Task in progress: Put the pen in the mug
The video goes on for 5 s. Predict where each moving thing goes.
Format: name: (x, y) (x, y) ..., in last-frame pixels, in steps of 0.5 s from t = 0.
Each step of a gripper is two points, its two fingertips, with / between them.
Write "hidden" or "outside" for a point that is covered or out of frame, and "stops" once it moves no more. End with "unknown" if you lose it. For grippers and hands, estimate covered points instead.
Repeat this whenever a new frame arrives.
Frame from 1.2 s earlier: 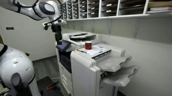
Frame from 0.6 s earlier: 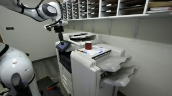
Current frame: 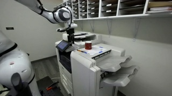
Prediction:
orange and black pen: (80, 51) (80, 51) (80, 51) (80, 51) (79, 50) (80, 46) (82, 41) (84, 38) (86, 38) (87, 41) (88, 44)
gripper: (72, 46)/(73, 44) (74, 47)/(78, 45) (76, 49)/(81, 48) (77, 51)/(80, 50) (76, 49)/(77, 49) (76, 41)/(77, 41) (80, 37)/(81, 36) (81, 36)/(82, 35) (83, 36)/(84, 35) (84, 38)/(86, 37) (82, 39)/(87, 37)

